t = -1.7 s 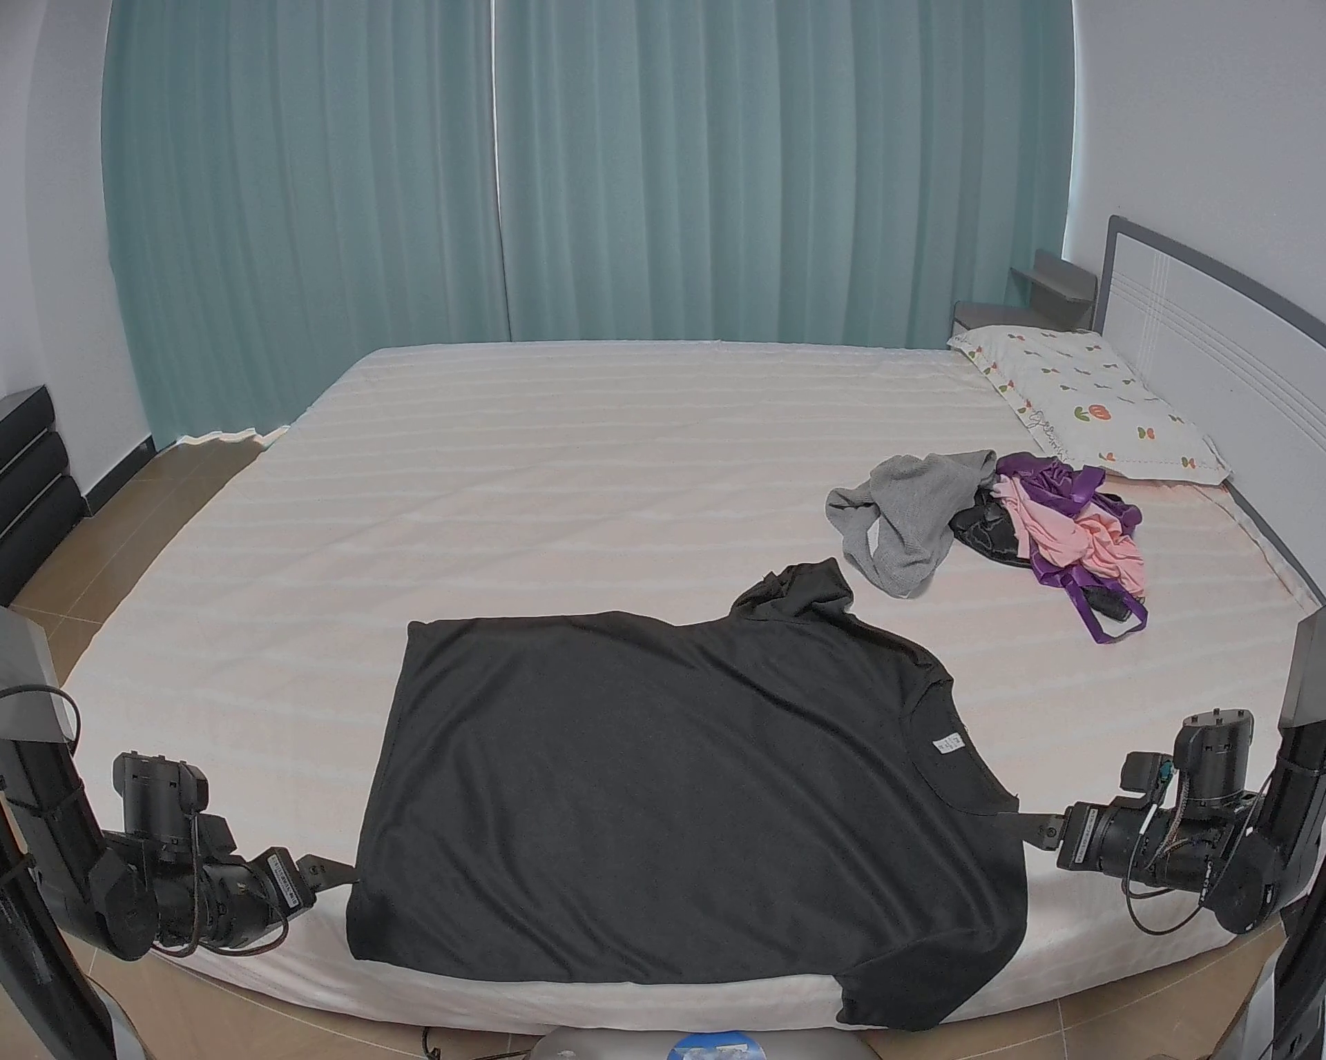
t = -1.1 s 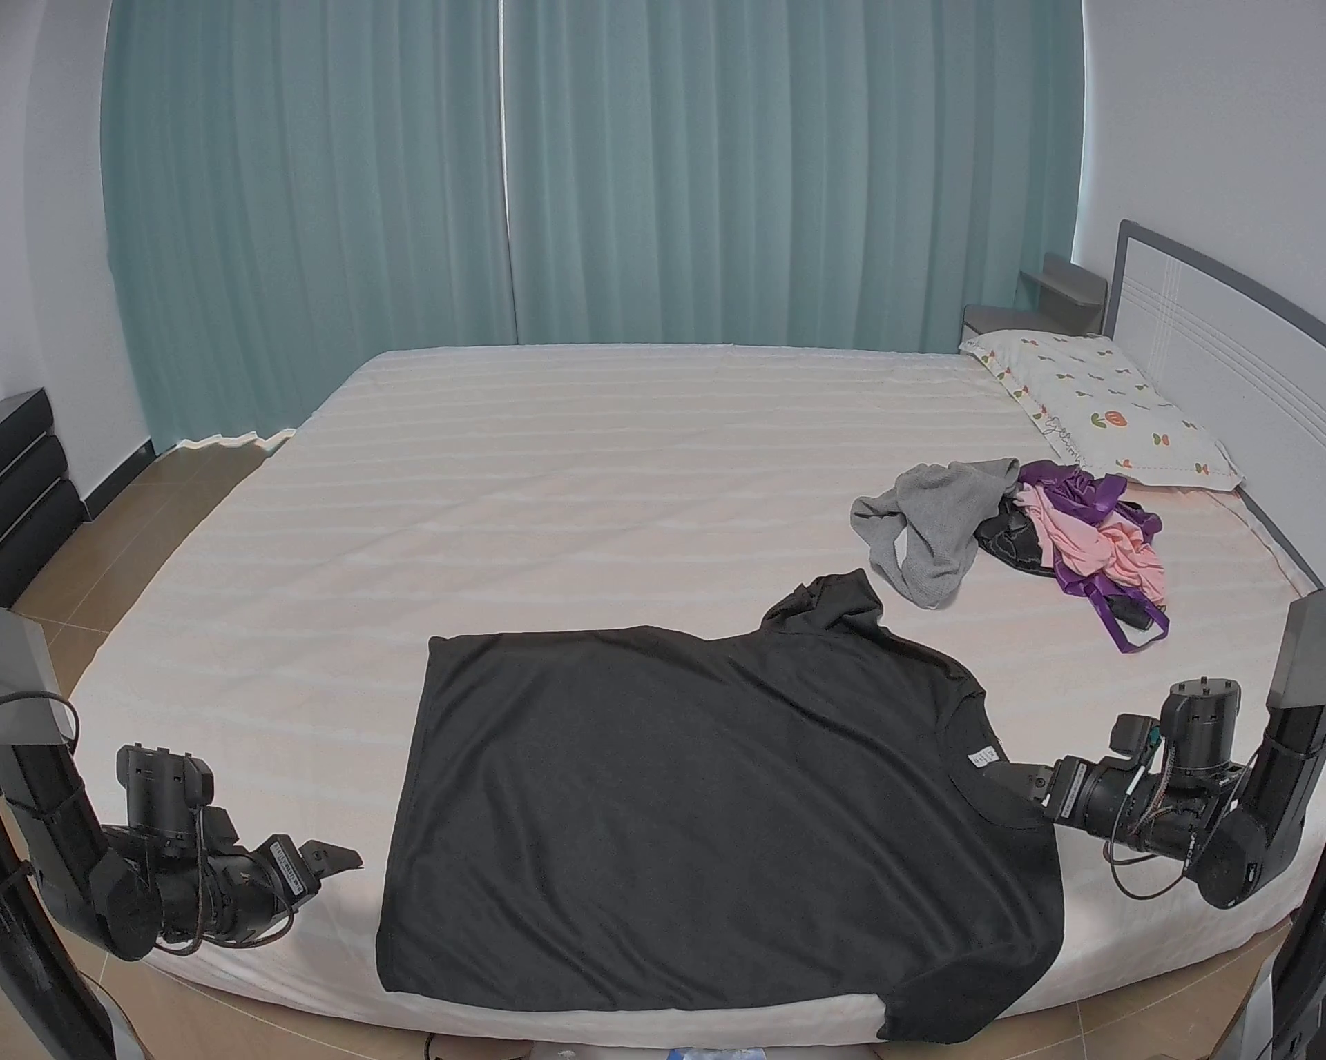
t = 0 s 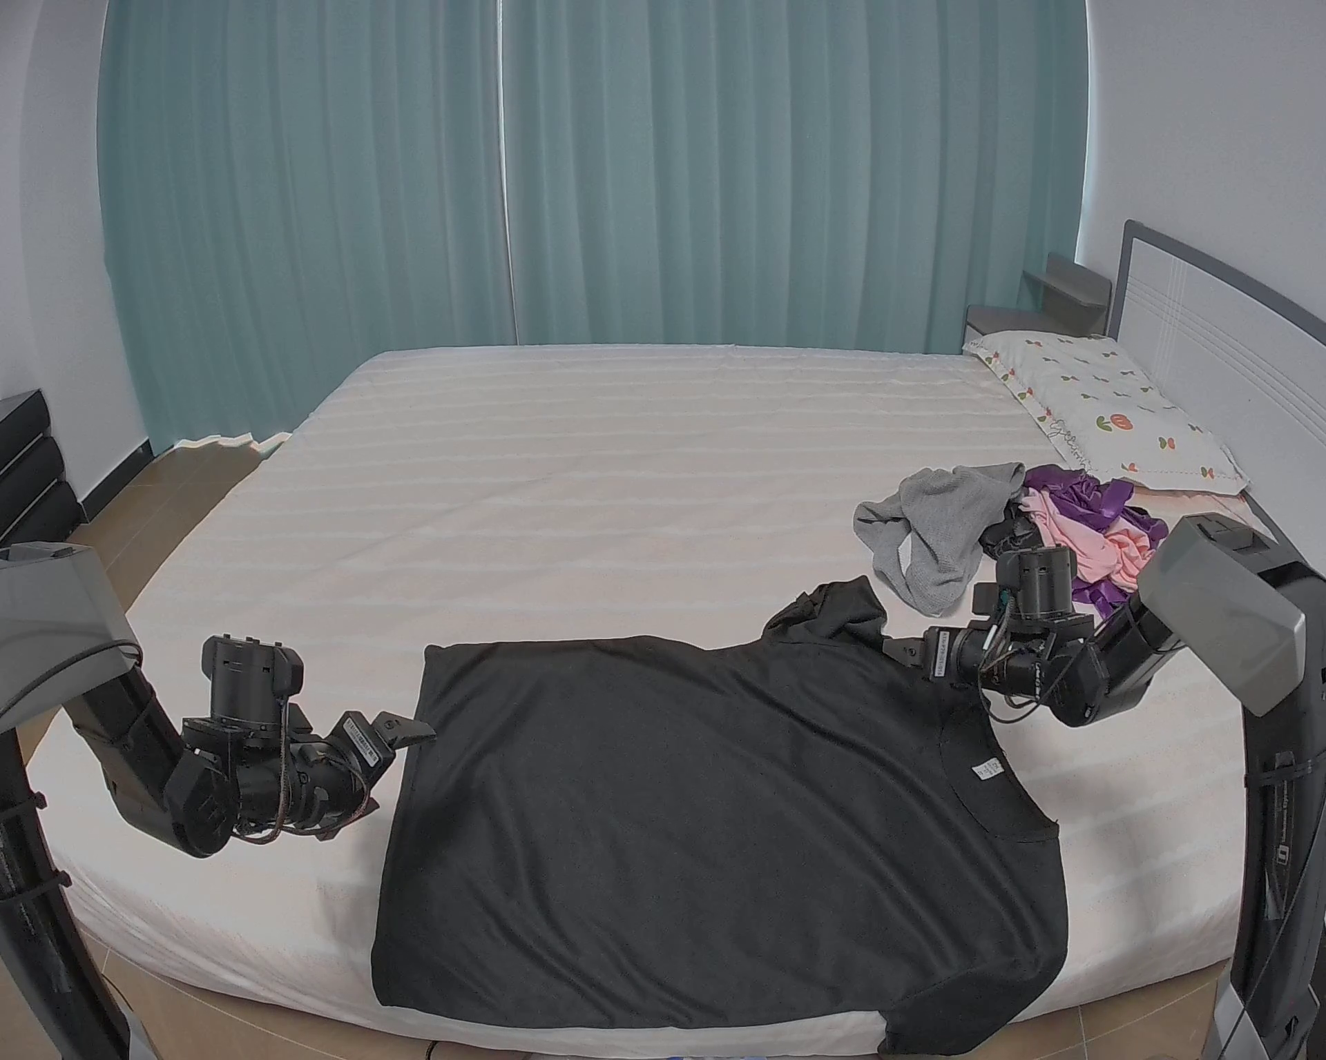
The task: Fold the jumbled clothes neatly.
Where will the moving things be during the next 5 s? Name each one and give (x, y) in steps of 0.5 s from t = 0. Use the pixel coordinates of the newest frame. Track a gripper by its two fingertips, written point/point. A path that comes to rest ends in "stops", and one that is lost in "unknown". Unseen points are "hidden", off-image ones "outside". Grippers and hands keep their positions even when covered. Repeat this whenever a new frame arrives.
robot's left gripper: (374, 804)/(429, 737) (384, 829)/(439, 763) (387, 829)/(441, 763) (395, 749)/(448, 682) (415, 687)/(466, 623) (426, 674)/(478, 618) (450, 644)/(454, 640) (423, 621)/(426, 618) (423, 616)/(425, 612) (428, 619)/(431, 615) (424, 646)/(445, 622)
robot's right gripper: (889, 650)/(959, 654) (867, 639)/(926, 640) (904, 626)/(908, 627) (930, 615)/(933, 616) (950, 604)/(953, 606) (951, 610)/(954, 612) (947, 611)/(951, 612) (947, 592)/(950, 594) (943, 581)/(946, 583) (938, 597)/(941, 599) (908, 595)/(962, 624)

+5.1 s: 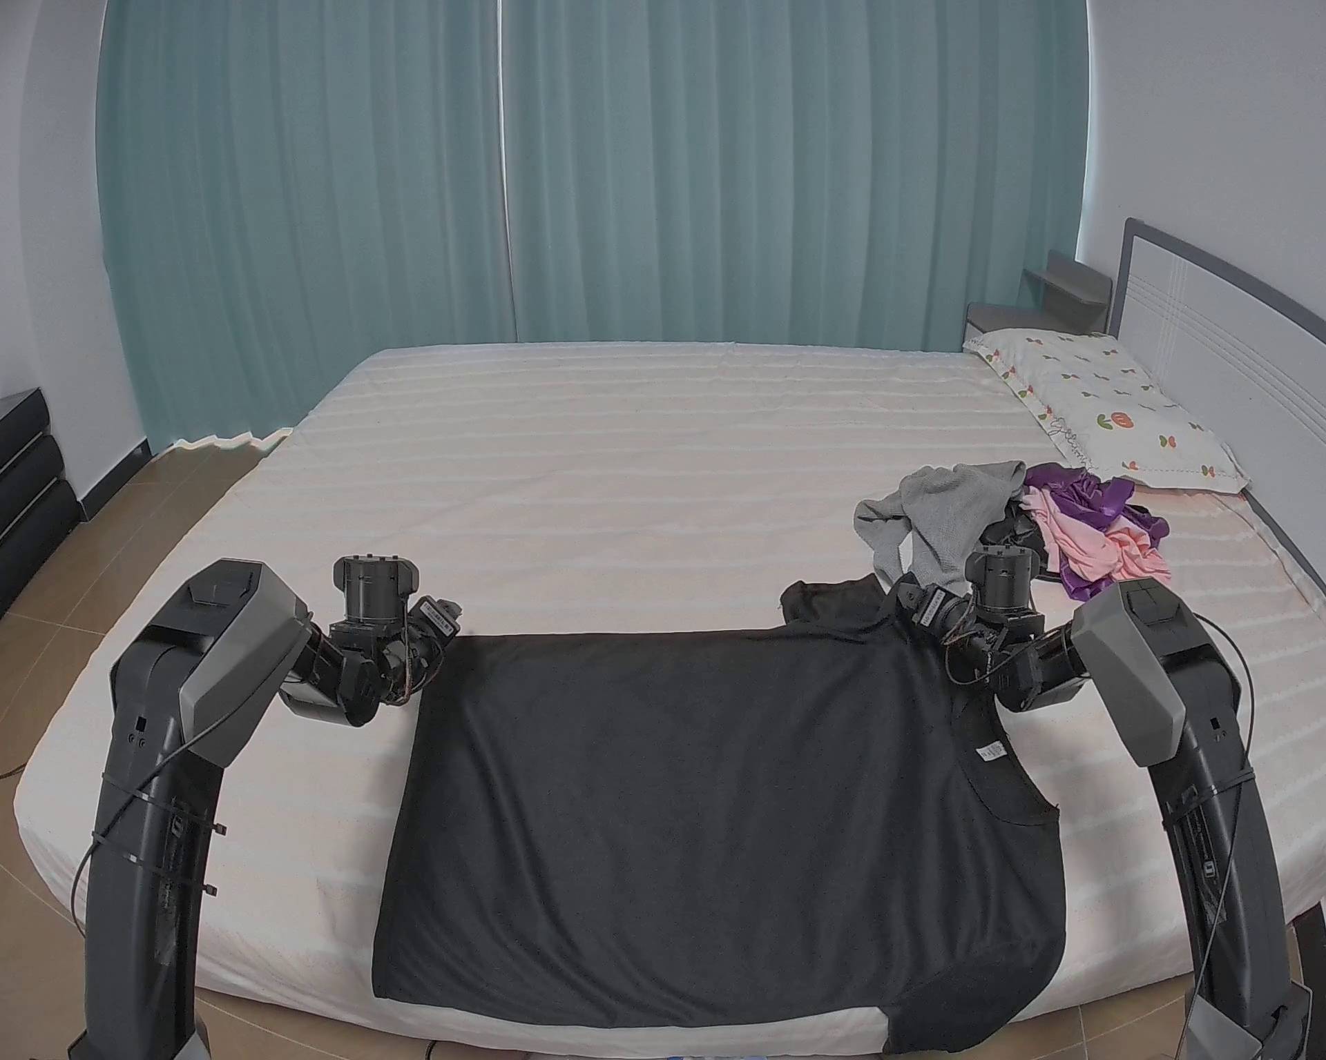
black T-shirt: (721, 820) (721, 820) (721, 820) (723, 793) (724, 766) (715, 751) (700, 754) stops
robot's left gripper: (417, 659)/(456, 614) (382, 650)/(426, 583) (356, 733)/(401, 656) (352, 866)/(396, 786) (352, 864)/(394, 784) (355, 879)/(410, 816) (360, 882)/(428, 848) (367, 903)/(438, 875) (373, 899)/(445, 875) (391, 895)/(409, 888) (370, 894)/(373, 892)
robot's right gripper: (906, 594)/(965, 626) (936, 588)/(993, 630) (970, 682)/(1027, 731) (1004, 780)/(1055, 827) (1005, 791)/(1056, 837) (998, 801)/(1050, 845) (991, 811)/(1045, 854) stops

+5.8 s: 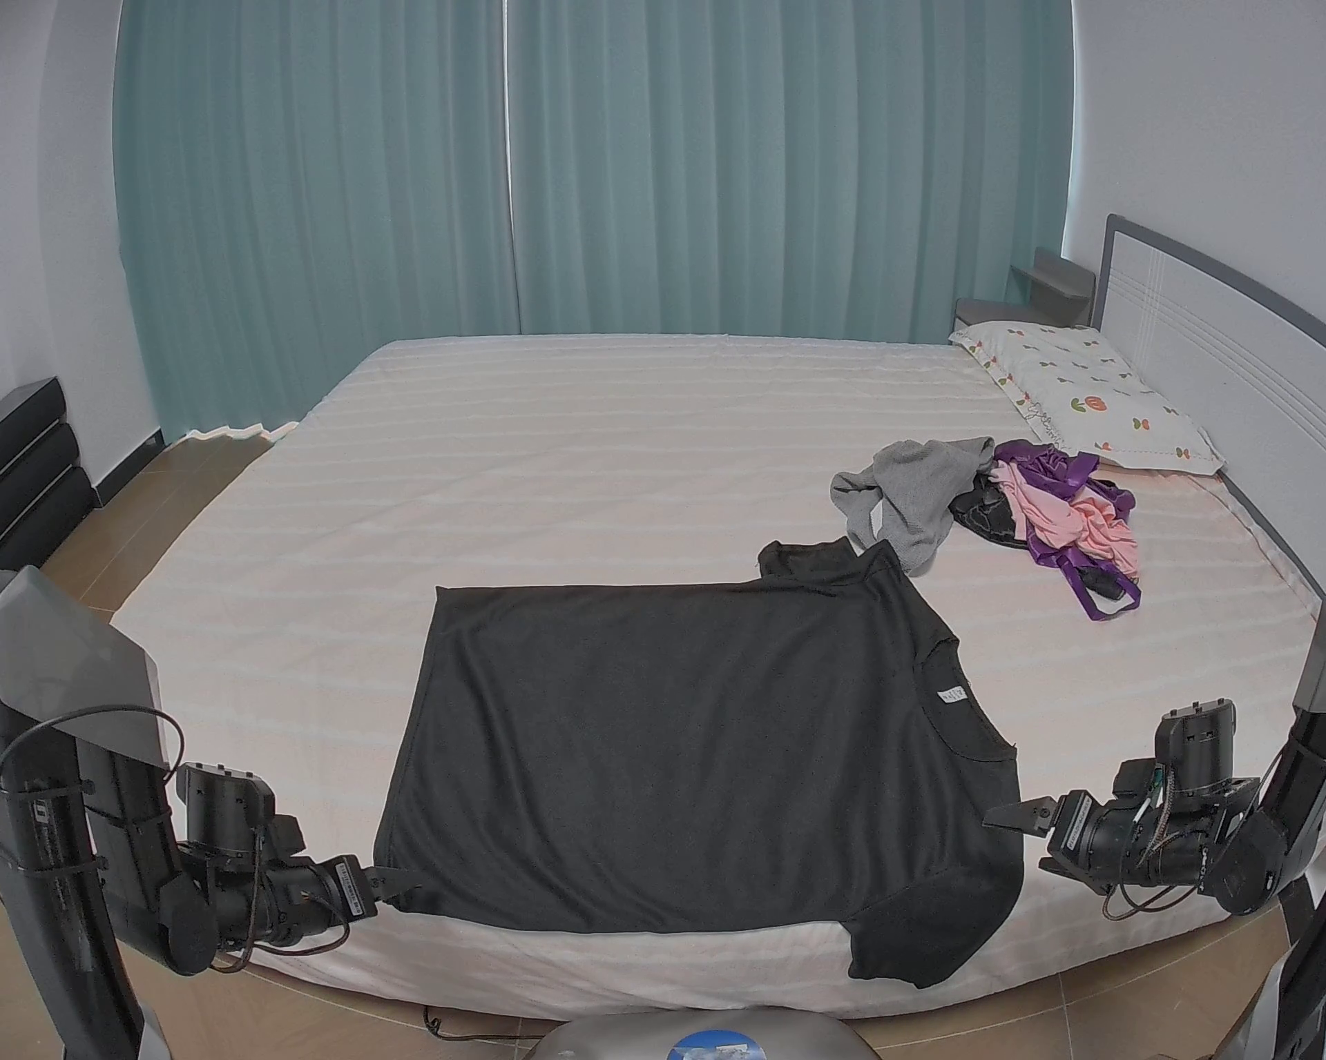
robot's left gripper: (359, 900)/(414, 882) (380, 893)/(449, 878) (387, 887)/(392, 886) stops
robot's right gripper: (988, 821)/(1042, 864) (988, 824)/(1042, 866) (988, 823)/(1042, 866) (987, 811)/(1040, 854) (979, 803)/(1033, 847) (1006, 783)/(1008, 786) (998, 733)/(1002, 736) (978, 713)/(1026, 759) (982, 811)/(1030, 842) (966, 840)/(1014, 865) (960, 835)/(1000, 856)

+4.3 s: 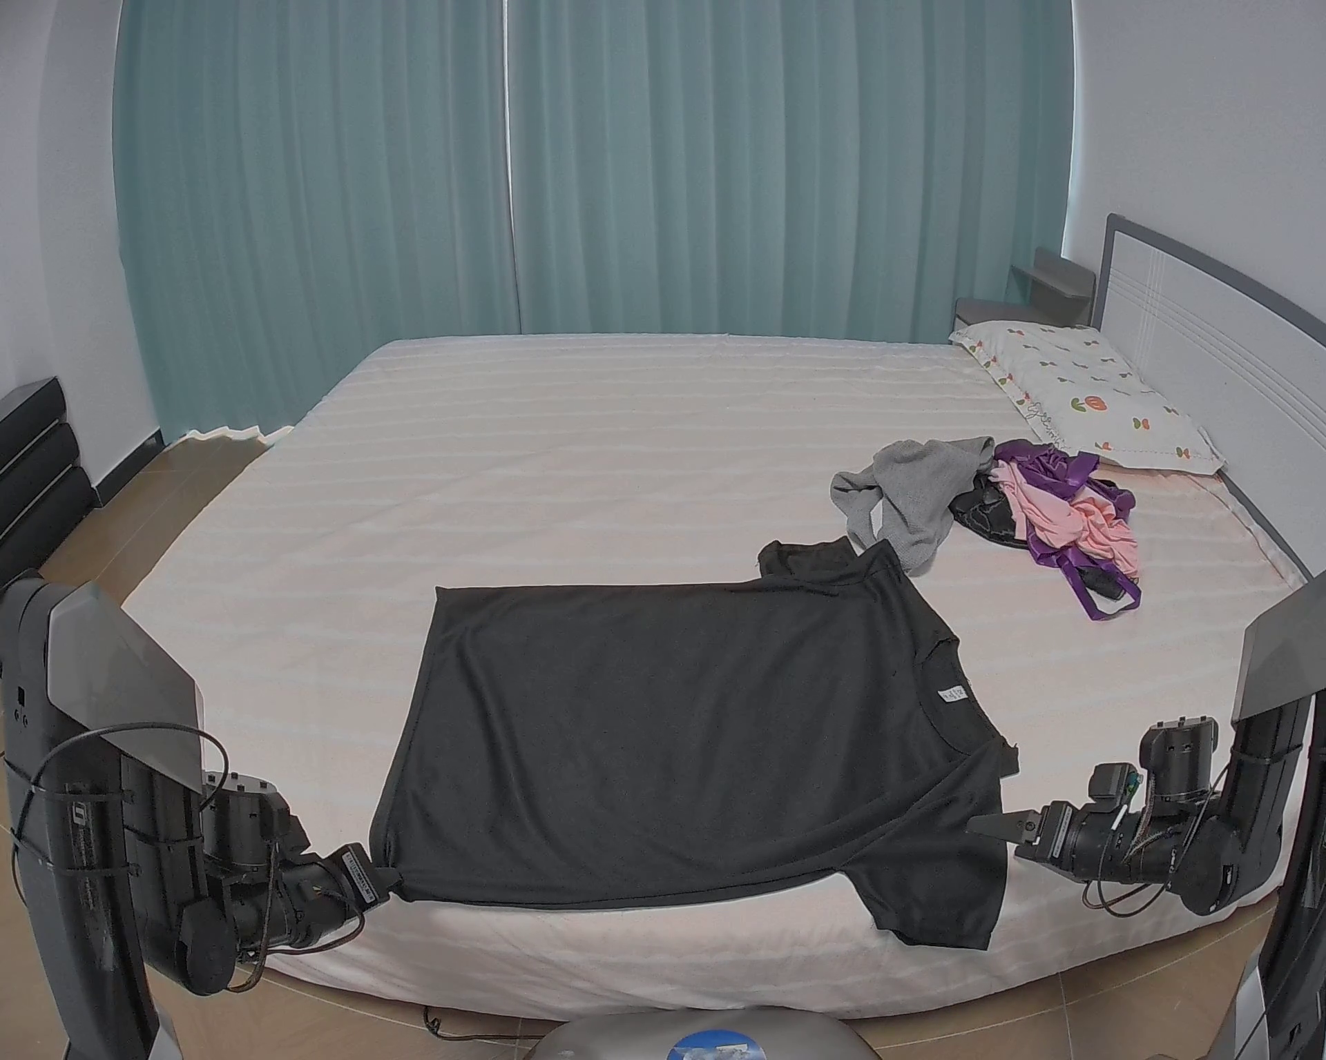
black T-shirt: (698, 741) (699, 741) (700, 741) (702, 743) (704, 749) (706, 754) (710, 772) (714, 788) (716, 802) (716, 805) (716, 784)
robot's left gripper: (392, 879)/(395, 877) (392, 879)/(395, 877) (392, 879)/(395, 877) (389, 877)/(393, 874) (384, 876)/(388, 874) (380, 892)/(384, 891) (366, 911)/(371, 910) (360, 946)/(365, 946) (352, 965)/(357, 965) (345, 962)/(351, 963) (348, 895)/(353, 894)
robot's right gripper: (971, 827)/(1019, 852) (960, 838)/(1008, 863) (988, 854)/(991, 855) (1015, 861)/(1017, 862) (1026, 897)/(1029, 898) (1040, 916)/(1043, 916) (1047, 940)/(1050, 940) (1056, 951)/(1060, 951) (1065, 970)/(1068, 969) (1071, 973)/(1075, 971) (1074, 902)/(1078, 902)

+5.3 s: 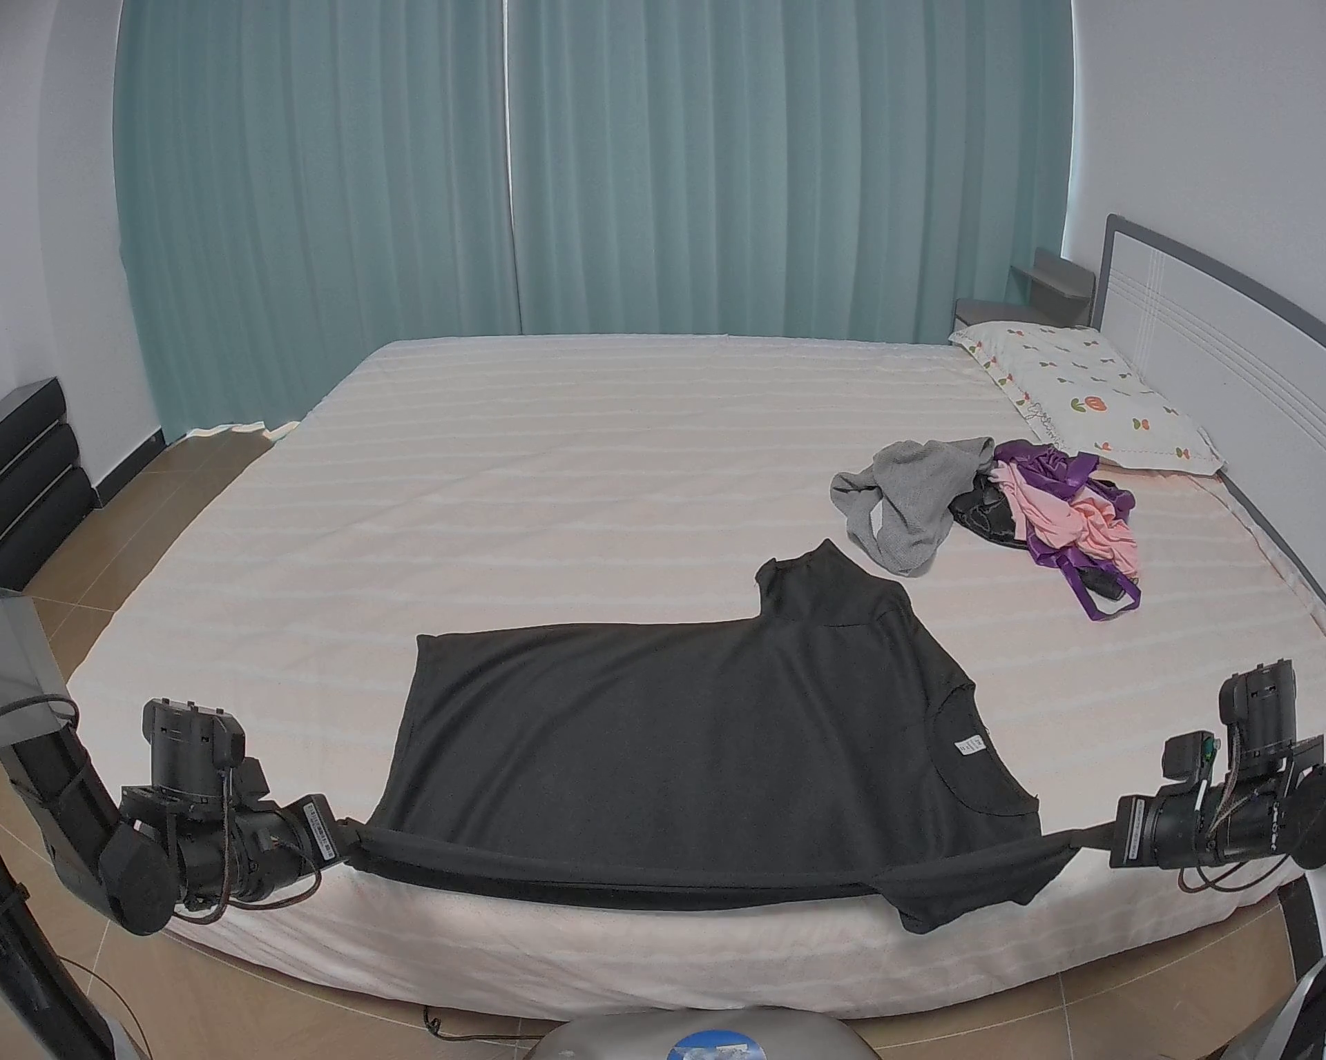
robot's left gripper: (347, 841)/(352, 839) (346, 819)/(351, 817) (358, 805)/(362, 803) (371, 794)/(375, 792) (387, 794)/(391, 791) (383, 800)/(410, 780) (343, 787)/(400, 728) (340, 791)/(390, 720) (343, 810)/(396, 741) (394, 867)/(463, 807) (410, 836)/(478, 778)
robot's right gripper: (1075, 844)/(1078, 845) (1065, 816)/(1069, 817) (1053, 784)/(1056, 785) (1039, 771)/(1043, 772) (1021, 771)/(1025, 771) (989, 763)/(1030, 774) (992, 751)/(1052, 787) (996, 757)/(1044, 807) (991, 779)/(1041, 828) (987, 785)/(1038, 833) (980, 795)/(1032, 841)

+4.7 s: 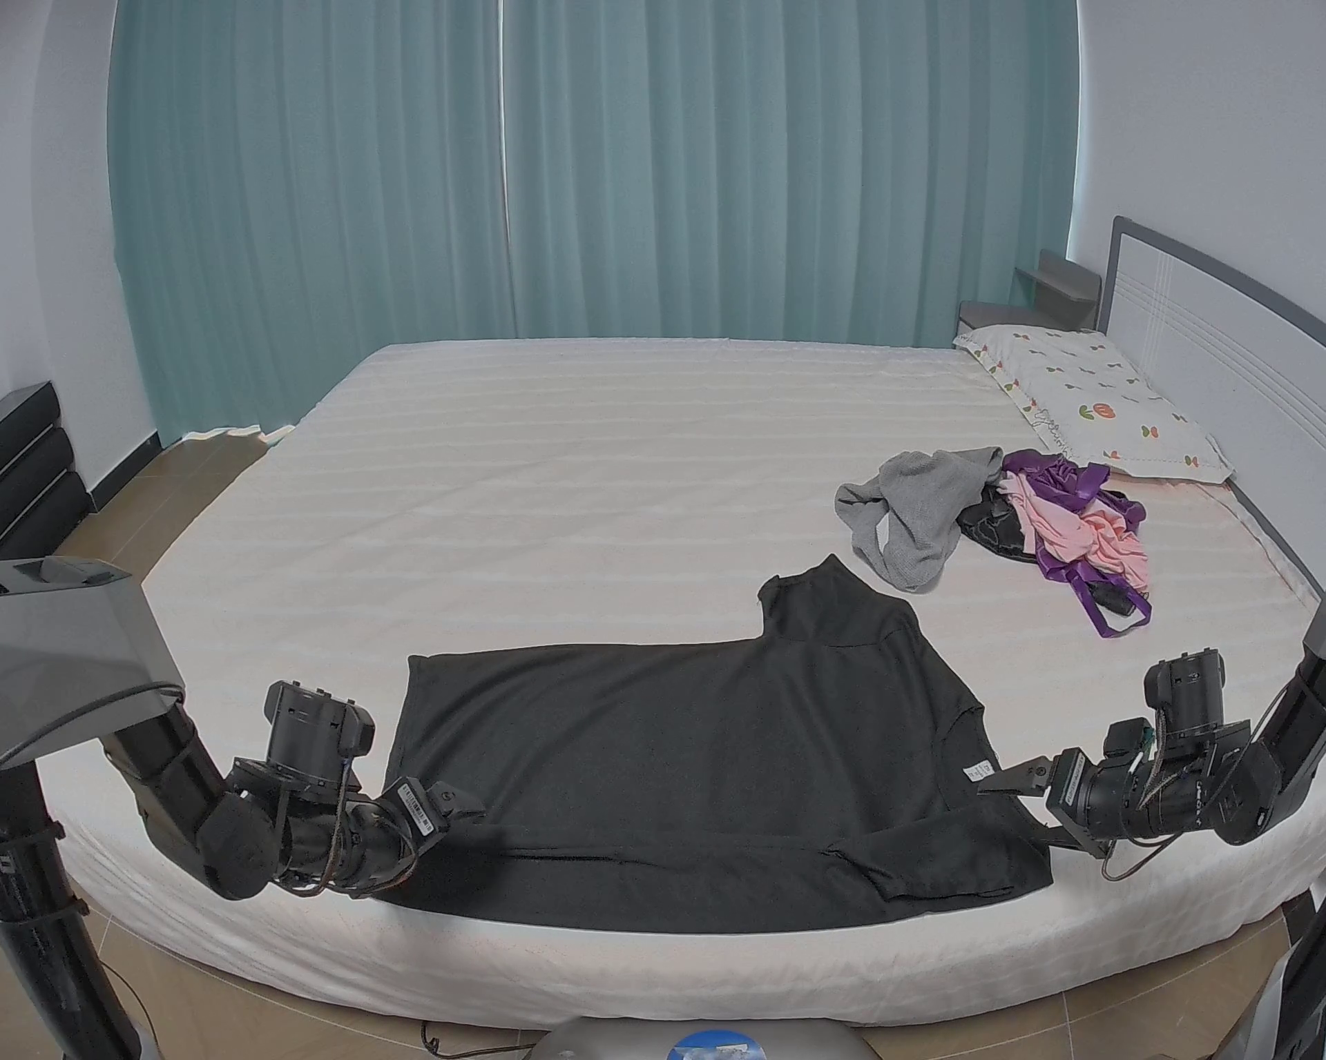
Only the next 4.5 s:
robot's left gripper: (406, 868)/(477, 812) (412, 810)/(470, 743) (379, 755)/(421, 677) (384, 771)/(448, 723) (379, 778)/(441, 750) (384, 787)/(445, 760) (401, 785)/(404, 783) (392, 790)/(395, 788) stops
robot's right gripper: (983, 790)/(1035, 837) (978, 796)/(1031, 842) (977, 796)/(1029, 841) (976, 799)/(1029, 844) (972, 800)/(1024, 844) (967, 803)/(1019, 846) (968, 801)/(1019, 844) (969, 793)/(1023, 826) (951, 792)/(1004, 814) (951, 790)/(1002, 811)

